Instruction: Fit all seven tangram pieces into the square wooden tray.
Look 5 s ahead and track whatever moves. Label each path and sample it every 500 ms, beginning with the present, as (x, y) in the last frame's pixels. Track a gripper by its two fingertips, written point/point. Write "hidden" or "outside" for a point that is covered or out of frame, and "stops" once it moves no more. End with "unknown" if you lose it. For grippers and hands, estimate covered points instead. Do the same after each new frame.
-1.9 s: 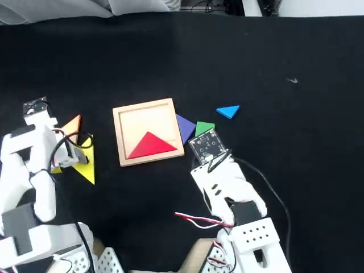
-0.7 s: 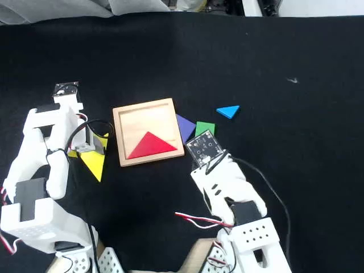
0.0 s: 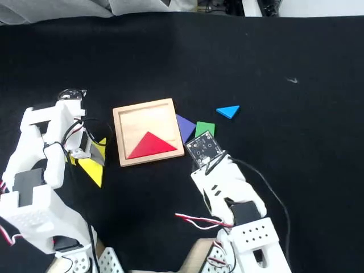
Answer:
yellow large triangle: (95, 161) (96, 157) (96, 157) (95, 157) (92, 154) (92, 154) (91, 151) (94, 150) (99, 153) (101, 154) (102, 154)
left gripper: (75, 163)/(104, 164) (80, 151)/(101, 156) (71, 147)/(100, 151) (75, 160)/(103, 164) (68, 147)/(97, 150) (73, 150)/(100, 155) (72, 147)/(100, 152) (76, 146)/(102, 151) (81, 147)/(104, 155) (83, 150)/(105, 158) (84, 150)/(106, 159)

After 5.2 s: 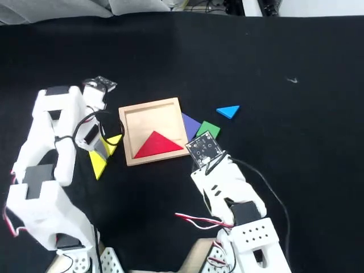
yellow large triangle: (102, 154) (102, 154) (102, 154) (103, 154) (104, 154) (105, 154) (106, 155) (121, 134) (133, 121) (135, 122) (132, 126)
left gripper: (84, 151)/(106, 160) (83, 146)/(106, 156) (83, 146)/(107, 155) (86, 148)/(108, 156) (95, 152)/(111, 158) (97, 152)/(108, 158) (98, 153)/(105, 159) (115, 133)/(123, 135) (129, 122)/(137, 121) (130, 123)/(139, 121) (127, 127)/(137, 125)

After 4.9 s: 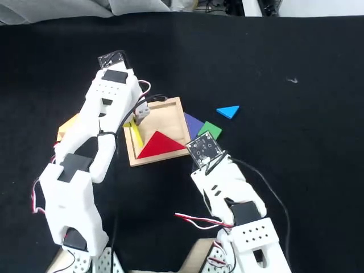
yellow large triangle: (133, 123) (126, 134) (111, 143) (104, 147) (107, 146) (111, 146) (113, 146) (112, 147) (110, 148) stops
square wooden tray: (156, 131) (151, 134) (138, 143) (129, 148) stops
red large triangle: (160, 146) (154, 149) (139, 158) (129, 164) stops
left gripper: (128, 125)/(138, 123) (120, 134)/(130, 133) (105, 143)/(116, 144) (97, 147)/(110, 147) (96, 143)/(114, 143) (105, 133)/(124, 135) (120, 128)/(139, 130) (117, 139)/(135, 143) (119, 133)/(137, 136) (103, 130)/(121, 133) (28, 161)/(50, 160)

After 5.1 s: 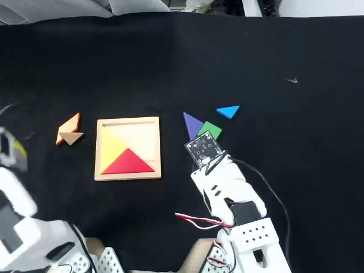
orange parallelogram: (68, 129) (68, 129) (68, 129) (69, 131) (70, 145) (71, 158) (67, 157) (66, 154) (74, 150) (82, 146) (112, 148)
brown small triangle: (71, 137) (71, 137) (71, 137) (72, 138) (79, 147) (87, 158) stops
left gripper: (3, 173)/(26, 169) (9, 193)/(30, 189) (45, 129)/(66, 124) (49, 121)/(68, 119) (45, 139)/(62, 142) (50, 155)/(67, 159) (59, 157)/(76, 161) (62, 154)/(76, 160) (68, 148)/(85, 152) (73, 142)/(93, 144) (104, 143)/(124, 144)
right gripper: (194, 161)/(200, 158) (194, 161)/(200, 158) (194, 161)/(200, 158) (194, 161)/(200, 158) (194, 161)/(200, 158) (194, 161)/(200, 158) (194, 161)/(200, 158) (194, 161)/(200, 157) (195, 161)/(201, 157) (195, 160)/(202, 157) (201, 159)/(208, 156)

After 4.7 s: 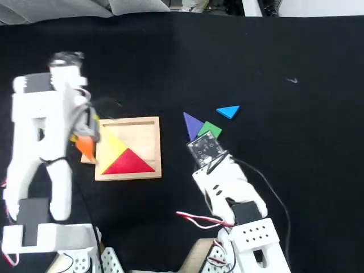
orange parallelogram: (85, 144) (131, 150) (141, 151) (144, 156) (144, 157) (146, 158) (147, 160) (148, 157) (148, 154) stops
left gripper: (76, 140)/(97, 141) (123, 146)/(143, 147) (133, 147)/(152, 147) (136, 151)/(156, 151) (136, 153)/(155, 151) (138, 154)/(156, 152) (139, 155)/(158, 152) (140, 153)/(159, 150) (140, 150)/(162, 147) (139, 147)/(164, 144) (140, 147)/(165, 144)
right gripper: (196, 160)/(202, 157) (205, 158)/(212, 155) stops

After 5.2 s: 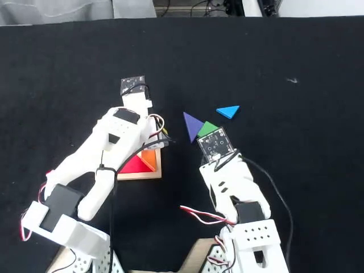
left gripper: (141, 148)/(167, 145) (142, 152)/(165, 150) (130, 144)/(154, 142) (142, 159)/(166, 160) (141, 159)/(165, 160) (132, 162)/(155, 163) (111, 167)/(128, 164) (91, 173)/(101, 165) (96, 181)/(104, 173) (96, 181)/(103, 174) (94, 187)/(101, 180)

